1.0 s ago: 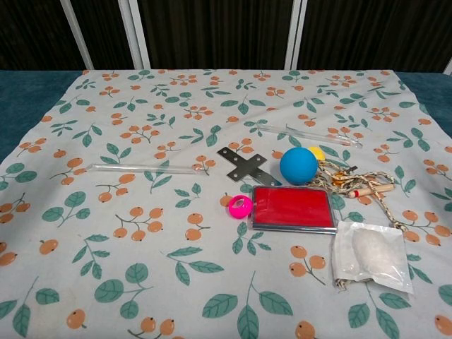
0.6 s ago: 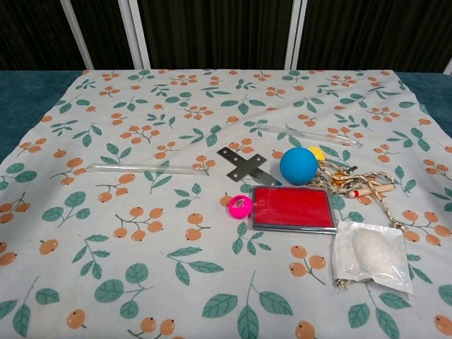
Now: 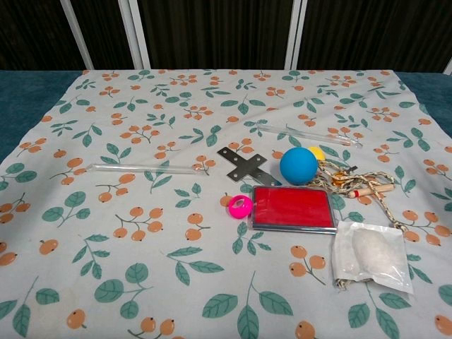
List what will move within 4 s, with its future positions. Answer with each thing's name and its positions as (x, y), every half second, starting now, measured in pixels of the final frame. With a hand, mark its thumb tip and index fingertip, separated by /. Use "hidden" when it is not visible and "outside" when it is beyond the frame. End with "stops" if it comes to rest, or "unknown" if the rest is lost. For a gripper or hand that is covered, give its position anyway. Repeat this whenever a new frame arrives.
blue ball: (299, 166) (299, 166) (299, 166) (299, 166) (298, 165) (299, 165) (322, 112) (345, 58) (368, 4)
five-fingered robot hand: outside (451, 152)/(422, 105) (341, 182)/(313, 125) (311, 187)/(286, 136) (298, 173)/(282, 142) (299, 174)/(284, 147) (328, 122)/(308, 98) (356, 70)/(331, 49) (385, 18)/(355, 0)

